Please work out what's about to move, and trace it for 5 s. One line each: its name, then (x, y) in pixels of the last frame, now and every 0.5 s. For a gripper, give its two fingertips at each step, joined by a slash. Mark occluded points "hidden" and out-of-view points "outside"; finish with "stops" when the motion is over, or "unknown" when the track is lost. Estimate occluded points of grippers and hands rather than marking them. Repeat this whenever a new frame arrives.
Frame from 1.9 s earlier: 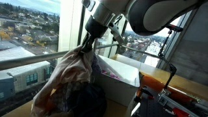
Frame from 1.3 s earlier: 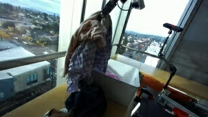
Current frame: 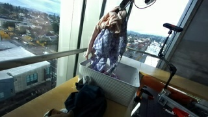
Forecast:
peach garment: (107, 26) (111, 52) (112, 67) (110, 73) (110, 73) hidden hidden hidden hidden hidden (110, 73)
purple checkered garment: (109, 47) (115, 65) (121, 74) (123, 77) (123, 77) hidden hidden hidden hidden (123, 77) (123, 77)
dark teal garment: (86, 101) (86, 101) (86, 101) (86, 101) (87, 102) (87, 102) (88, 103) (89, 103) (89, 101) (89, 92) (90, 77)
white towel: (73, 106) (73, 106) (73, 106) (73, 106) (73, 106) (73, 106) (73, 106) (73, 106) (73, 105) (75, 103) (77, 102)
small white sock: (84, 81) (84, 81) (84, 81) (84, 81) (84, 82) (82, 84) (80, 86) (79, 87) (78, 86) (77, 85) (75, 85)
brown plush toy: (59, 115) (59, 115) (59, 115) (59, 115) (59, 115) (59, 115) (59, 115) (60, 115) (60, 113) (59, 111) (59, 110)
gripper: (116, 13)/(116, 13) (117, 41)/(117, 41) (120, 56)/(119, 58) (117, 50)/(117, 55) (100, 61)/(102, 74) (89, 77)/(90, 92) (86, 92)/(87, 108) (87, 101)/(89, 115) (89, 104)/(89, 110) (88, 92)/(88, 92) (92, 74)/(92, 74)

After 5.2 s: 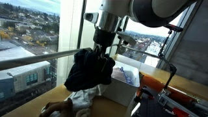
dark teal garment: (90, 71) (97, 64) (104, 56) (111, 50) (111, 58) (111, 66) (110, 66) (110, 66) hidden hidden hidden
gripper: (94, 69)/(94, 69) (101, 37)/(101, 37) (111, 24)/(111, 24) (113, 51)/(113, 51) (115, 66)/(116, 68) (113, 45)/(115, 50) (99, 56)/(102, 66) (87, 86)/(88, 101) (79, 102)/outside (76, 106)/outside (76, 109)/outside

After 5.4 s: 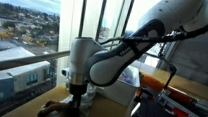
white towel: (79, 102) (75, 91) (82, 60) (102, 36) (111, 55) (113, 68) (114, 70) (114, 70) (114, 70) hidden hidden
brown plush toy: (57, 110) (57, 110) (60, 112) stops
gripper: (76, 111)/(75, 114) (76, 94)/(76, 94) (86, 53)/(86, 53) (108, 26)/(108, 26) (115, 52)/(115, 52) (115, 60)/(115, 63) (104, 51)/(104, 59) (91, 77)/(92, 92) (82, 87)/(84, 104) (73, 86)/(76, 104) (69, 79)/(73, 94)

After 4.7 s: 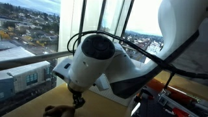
white towel: hidden hidden (114, 70) (114, 70) (114, 70) (114, 70) (114, 70) (114, 70) (115, 71) (117, 72) (118, 74)
small white sock: hidden (75, 85) (75, 85) (76, 86) (76, 86) (70, 79) (75, 53) (103, 56) (107, 59) (108, 62) (110, 65)
gripper: (71, 85)/(75, 102) (71, 76)/(73, 91) (75, 78)/(77, 91) (76, 81)/(77, 93) (76, 86)/(76, 90) (69, 80)/(69, 82) (76, 53)/(76, 54) (104, 56)/(104, 57) (113, 75)/(113, 77) (112, 61)/(110, 66) (99, 58)/(99, 69)

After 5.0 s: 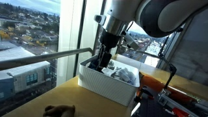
white towel: (118, 74) (118, 74) hidden (118, 74) hidden (118, 74) (118, 73) (120, 73) (122, 75) stops
brown plush toy: (60, 112) (60, 112) (60, 112) (62, 111) (69, 99) (79, 71) (93, 59) (105, 59) (108, 67) stops
gripper: (99, 58)/(99, 69) (80, 91)/(80, 112) (73, 113)/outside outside (72, 112)/(72, 115) (83, 72)/(83, 72) (97, 50)/(97, 50) (106, 65)/(106, 65) (111, 78)/(110, 80) (112, 61)/(109, 65) (112, 53)/(109, 56)

